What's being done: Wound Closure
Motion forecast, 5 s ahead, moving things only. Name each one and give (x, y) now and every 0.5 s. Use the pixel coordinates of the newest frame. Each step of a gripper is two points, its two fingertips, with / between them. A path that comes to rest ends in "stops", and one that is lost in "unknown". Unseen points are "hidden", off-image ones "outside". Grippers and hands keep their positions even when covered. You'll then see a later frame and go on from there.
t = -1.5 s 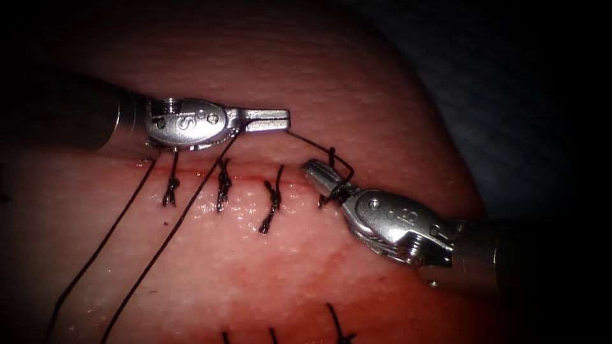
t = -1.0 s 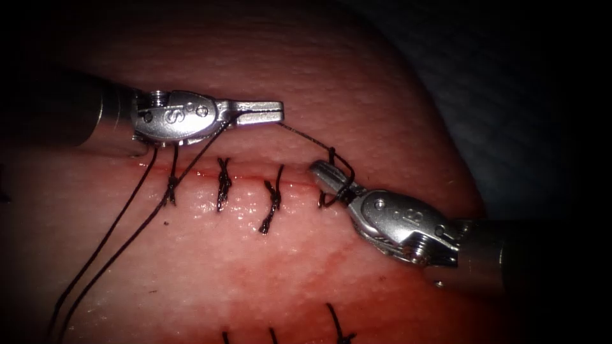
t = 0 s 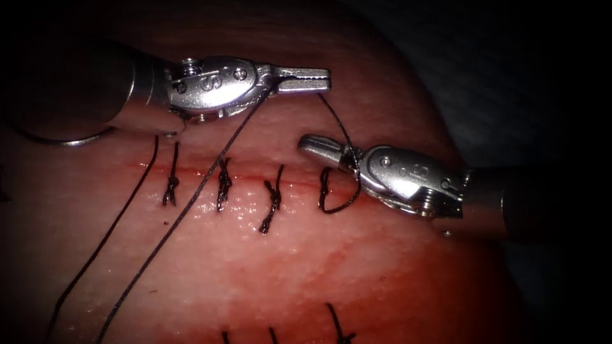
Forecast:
black suture thread: (189, 196) (178, 205) (167, 214) (158, 222) (158, 225) (158, 225) (158, 225) (158, 226) (158, 226) (156, 229) (154, 208)
left gripper: (331, 74)/(331, 86) (327, 116)/(327, 129) (324, 159)/(323, 171) (322, 195)/(320, 207) (327, 205)/(325, 218) (329, 205)/(327, 218) (329, 206)/(327, 219) (328, 207)/(327, 221) (328, 209)/(327, 222) (323, 219)/(322, 232) (299, 160)/(298, 172)
right gripper: (299, 144)/(303, 138) (304, 143)/(308, 137) (309, 142)/(313, 136) (311, 145)/(320, 137) (300, 161)/(330, 146) (299, 162)/(334, 149) (304, 158)/(335, 149) (309, 155)/(335, 149) (314, 151)/(336, 149) (322, 138)/(333, 137) (316, 155)/(326, 153)

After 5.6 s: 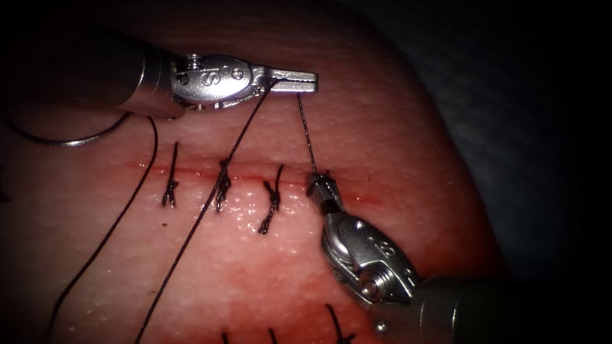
black suture thread: (194, 196) (203, 184) (218, 178) (229, 176) (220, 180) (209, 183) (202, 185) (196, 188) (194, 189) (199, 188) (206, 186)
left gripper: (318, 77)/(317, 88) (329, 36)/(329, 45) (340, 16)/(340, 24) (343, 4)/(343, 11) (336, 17)/(336, 25) (330, 28)/(330, 37) (326, 37)/(326, 45) (319, 46)/(319, 55) (316, 50)/(316, 60) (323, 46)/(323, 55) (329, 37)/(329, 46)
right gripper: (310, 178)/(322, 174) (305, 195)/(317, 192) (291, 213)/(302, 209) (272, 248)/(282, 242) (305, 264)/(323, 233) (333, 253)/(353, 198) (320, 243)/(332, 191) (317, 245)/(332, 195) (323, 247)/(337, 214) (328, 247)/(332, 238) (330, 253)/(335, 236)

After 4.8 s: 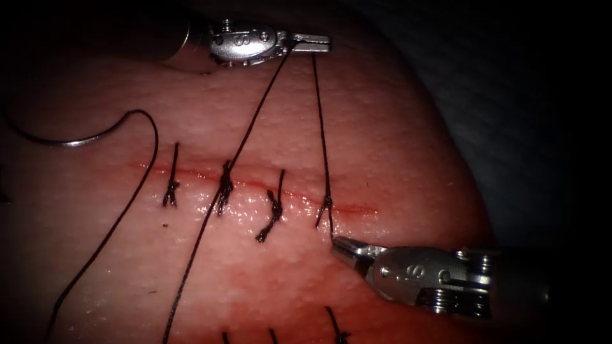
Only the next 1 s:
left gripper: (331, 40)/(331, 49) (327, 32)/(327, 41) (323, 23)/(323, 34)
right gripper: (332, 247)/(335, 239) (326, 261)/(335, 233) (321, 274)/(336, 226)

